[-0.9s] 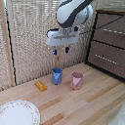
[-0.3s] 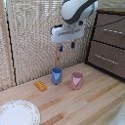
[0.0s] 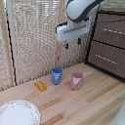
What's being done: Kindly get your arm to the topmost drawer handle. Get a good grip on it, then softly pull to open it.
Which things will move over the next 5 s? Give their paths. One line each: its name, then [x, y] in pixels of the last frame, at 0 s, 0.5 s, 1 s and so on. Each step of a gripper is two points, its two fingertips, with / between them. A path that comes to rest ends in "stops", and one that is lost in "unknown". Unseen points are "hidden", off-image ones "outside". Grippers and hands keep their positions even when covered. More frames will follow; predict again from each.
gripper: [78, 44]/[68, 47] [85, 41]/[75, 47] [91, 40]/[81, 47] [95, 36]/[85, 45] [99, 33]/[90, 42] [104, 31]/[96, 41] [105, 29]/[98, 40] [110, 32]/[105, 43] [120, 22]/[114, 34] [122, 26]/[116, 37] [121, 31]/[117, 37]

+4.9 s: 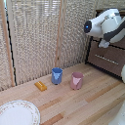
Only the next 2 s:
brown fabric drawer with silver handle: [116, 30] [115, 30] [110, 33] [106, 36] [104, 37]
gripper: [121, 29]/[116, 38] [118, 32]/[118, 33] [109, 35]/[109, 36] [102, 37]/[102, 39] [101, 38]/[100, 41]

